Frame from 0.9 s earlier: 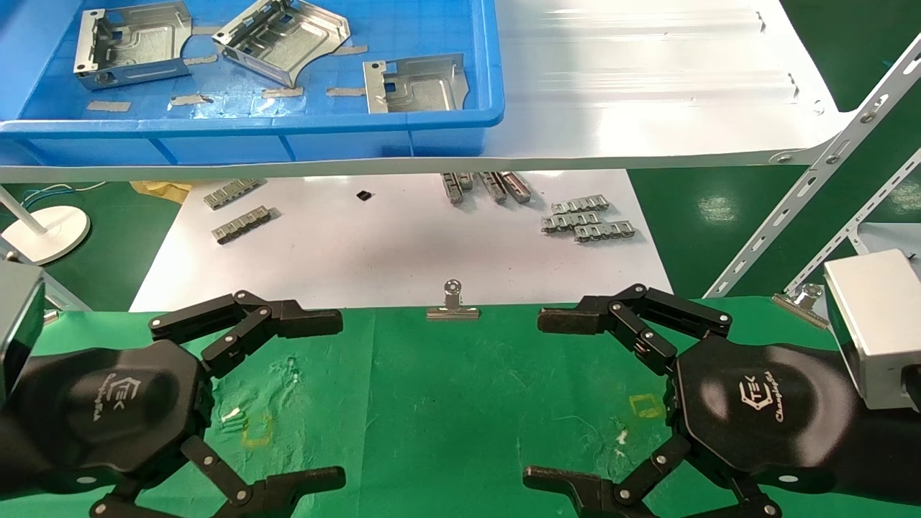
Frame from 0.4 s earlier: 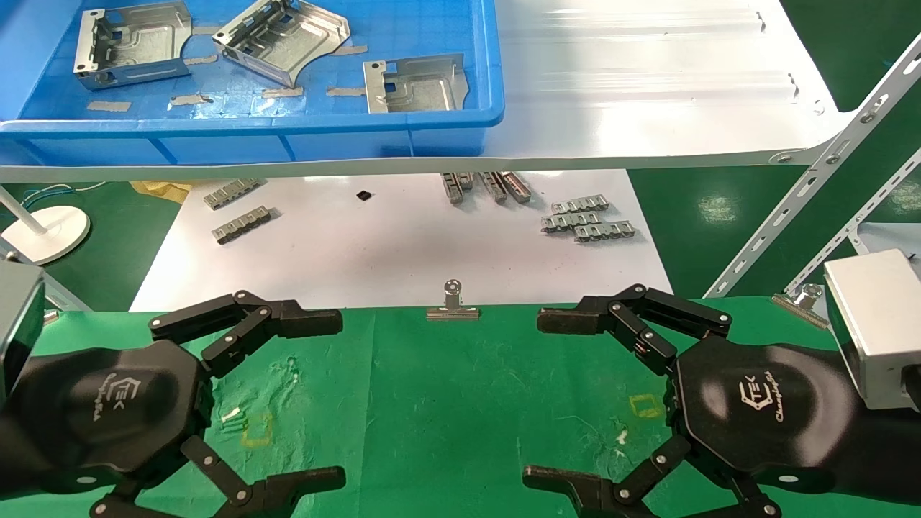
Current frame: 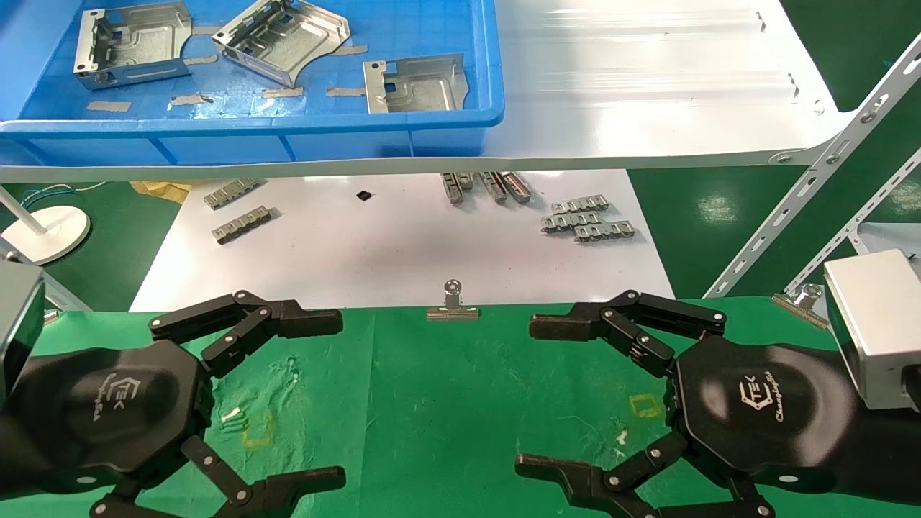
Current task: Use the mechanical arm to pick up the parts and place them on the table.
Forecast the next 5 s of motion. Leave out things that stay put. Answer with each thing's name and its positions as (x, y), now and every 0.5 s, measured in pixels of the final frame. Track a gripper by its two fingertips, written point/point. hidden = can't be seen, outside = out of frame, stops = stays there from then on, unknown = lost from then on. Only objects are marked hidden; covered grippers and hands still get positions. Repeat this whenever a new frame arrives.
silver sheet-metal bracket: (282, 39) (282, 39) (282, 39) (282, 39) (282, 39) (282, 39) (282, 39) (276, 32) (278, 6) (311, 5) (280, 155)
robot's left gripper: (340, 458)/(337, 329) (340, 458)/(337, 329) (338, 400)/(331, 272) (341, 48)/outside outside (280, 23)/outside (258, 6)/outside (249, 1)/outside outside outside (265, 93)/(261, 78)
robot's right gripper: (531, 472)/(534, 329) (517, 442)/(520, 349) (509, 408)/(511, 376) (508, 395)/(509, 388) (508, 395)/(509, 388) (508, 395)/(509, 388) (508, 395)/(509, 388) (508, 396)/(509, 388) (508, 396)/(509, 387) (509, 412)/(511, 373) (519, 448)/(523, 344)

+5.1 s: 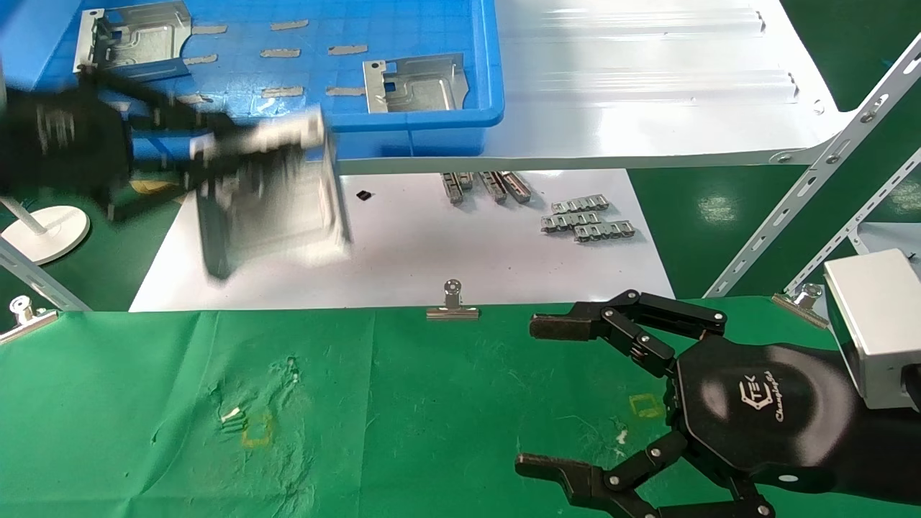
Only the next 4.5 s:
silver sheet-metal bracket: (271, 193) (251, 329) (238, 437) (250, 427) stops
robot's left gripper: (260, 157)/(257, 143) (230, 364)/(231, 353) (247, 391)/(248, 380) (257, 376)/(259, 363) (276, 346)/(272, 315) (276, 357)/(266, 300) (296, 363)/(284, 292) (319, 369)/(307, 290) (332, 387)/(322, 294) (339, 434)/(333, 317)
robot's right gripper: (522, 455)/(526, 340) (534, 478)/(537, 326) stops

